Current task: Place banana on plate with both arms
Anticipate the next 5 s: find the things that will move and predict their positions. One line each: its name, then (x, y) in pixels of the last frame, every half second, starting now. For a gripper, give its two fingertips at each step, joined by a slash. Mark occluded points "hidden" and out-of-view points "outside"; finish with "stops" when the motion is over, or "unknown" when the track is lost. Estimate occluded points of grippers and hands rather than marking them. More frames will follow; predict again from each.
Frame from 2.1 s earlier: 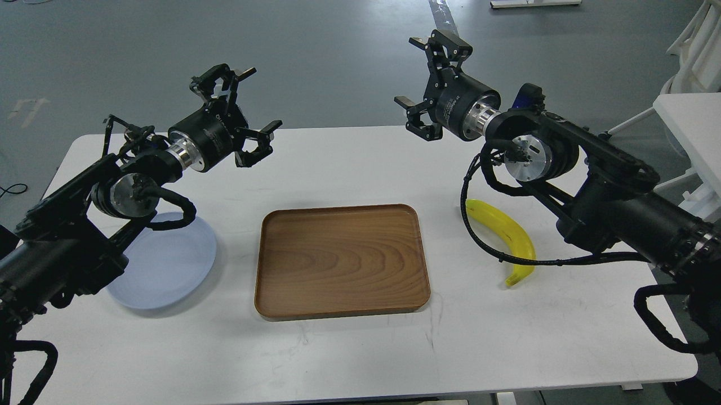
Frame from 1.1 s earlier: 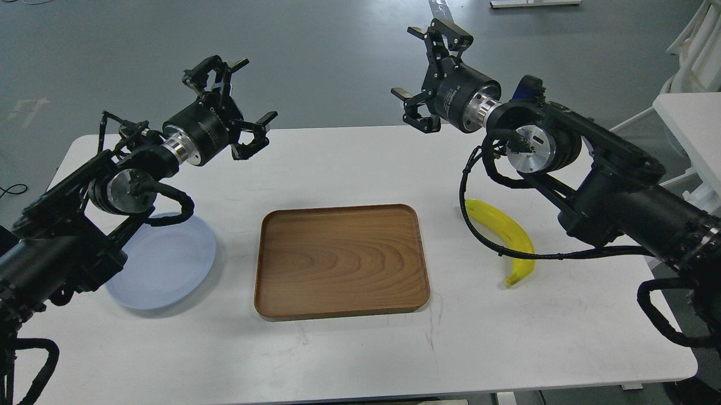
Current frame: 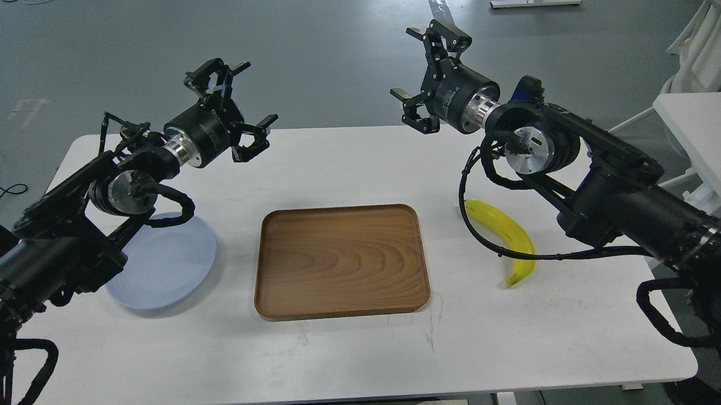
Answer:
robot's left gripper: (243, 60)/(272, 108) (244, 60)/(272, 107) (253, 46)/(254, 87) (197, 140)/(162, 145) (163, 193)/(125, 192) (161, 218)/(123, 217) (156, 224)/(117, 222) (139, 234)/(99, 234) (136, 248)/(96, 249) (131, 251)/(91, 252) (119, 256)/(111, 256)
robot's right gripper: (411, 31)/(394, 87) (409, 31)/(393, 86) (410, 12)/(393, 70) (412, 3)/(395, 62) outside/(389, 40) outside/(396, 38) outside/(396, 41) stops

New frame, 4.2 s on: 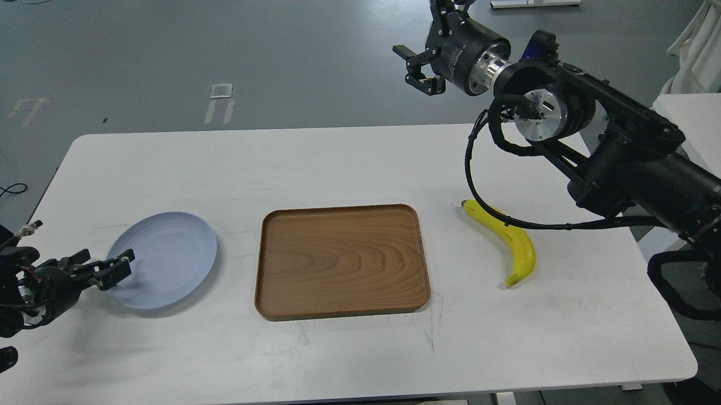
light blue plate: (160, 261) (159, 260) (158, 259) (157, 256) (237, 232) (317, 222) (335, 234) (352, 246) (358, 253) (360, 252) (364, 254)
robot's left gripper: (132, 251)/(92, 252) (123, 251)/(107, 251) (113, 256)/(113, 256) (114, 237)/(114, 237) (199, 185)/(199, 185) (280, 185)/(280, 185) (315, 205)/(315, 205) (322, 210)/(322, 210) (343, 218)/(315, 206) (315, 98)/(291, 112) (280, 21)/(295, 76)

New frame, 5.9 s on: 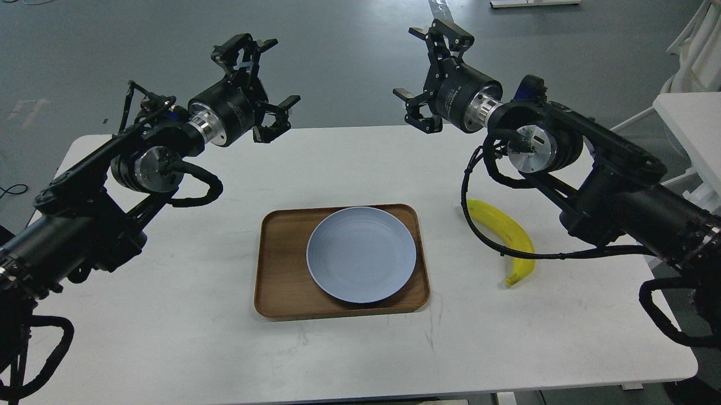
yellow banana: (506, 237) (506, 237) (506, 237) (506, 237) (506, 237) (503, 237) (489, 219) (432, 185) (373, 213) (380, 237) (380, 240)
robot's left gripper: (270, 36)/(295, 87) (260, 26)/(286, 78) (246, 32)/(273, 83) (244, 36)/(270, 87) (238, 39)/(263, 89) (234, 38)/(259, 89) (232, 39)/(258, 89) (232, 40)/(258, 90) (220, 36)/(246, 86) (223, 40)/(249, 90) (225, 42)/(250, 92)
robot's right gripper: (415, 33)/(398, 88) (429, 47)/(414, 101) (466, 113)/(500, 125) (519, 209)/(556, 192) (504, 223)/(536, 208) (499, 243)/(524, 232) (491, 228)/(496, 226) (422, 174)/(424, 173) (362, 217)/(364, 215) (376, 243)/(382, 233) (373, 247)/(396, 216)

